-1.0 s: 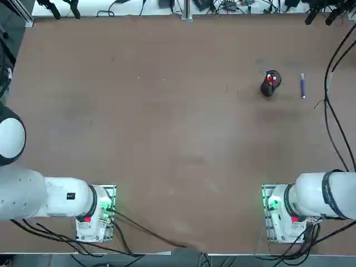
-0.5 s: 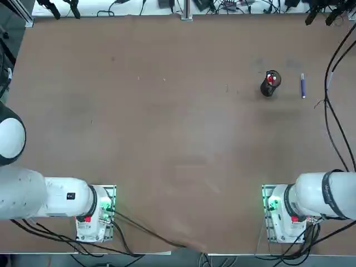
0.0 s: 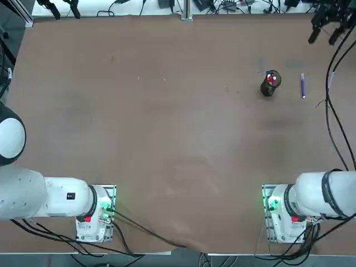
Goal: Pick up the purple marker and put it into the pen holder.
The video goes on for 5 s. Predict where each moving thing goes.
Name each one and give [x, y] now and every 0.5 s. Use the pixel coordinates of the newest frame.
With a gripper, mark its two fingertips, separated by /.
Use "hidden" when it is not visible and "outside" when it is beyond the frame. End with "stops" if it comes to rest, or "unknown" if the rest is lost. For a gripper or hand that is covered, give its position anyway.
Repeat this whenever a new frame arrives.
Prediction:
purple marker: [303, 86] [303, 86] [303, 86] [303, 86] [303, 86] [303, 86] [304, 86] [303, 86] [302, 87] [305, 78] [307, 58]
right gripper: [310, 43]/[331, 45] [317, 57]/[336, 62] [305, 62]/[320, 67] [297, 68]/[311, 73] [296, 74]/[309, 79] [296, 77]/[307, 81] [299, 78]/[306, 80] [300, 78]/[305, 81] [300, 79]/[305, 81] [302, 71]/[307, 73] [305, 51]/[310, 53]

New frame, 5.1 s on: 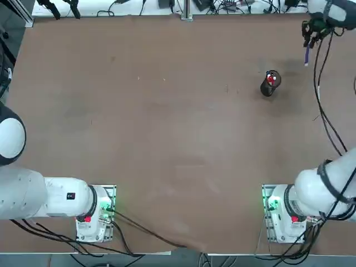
purple marker: [308, 53] [301, 54] [296, 55] [291, 60] [286, 64] [281, 71] [277, 76] [274, 78] [271, 81] stops
right gripper: [305, 46]/[311, 48] [302, 46]/[307, 48] [299, 49]/[304, 50] [294, 54]/[299, 55] [289, 58]/[294, 60] [284, 66]/[289, 67] [279, 70]/[285, 71] [276, 71]/[283, 73] [273, 67]/[288, 69] [275, 57]/[290, 60] [279, 49]/[294, 52]

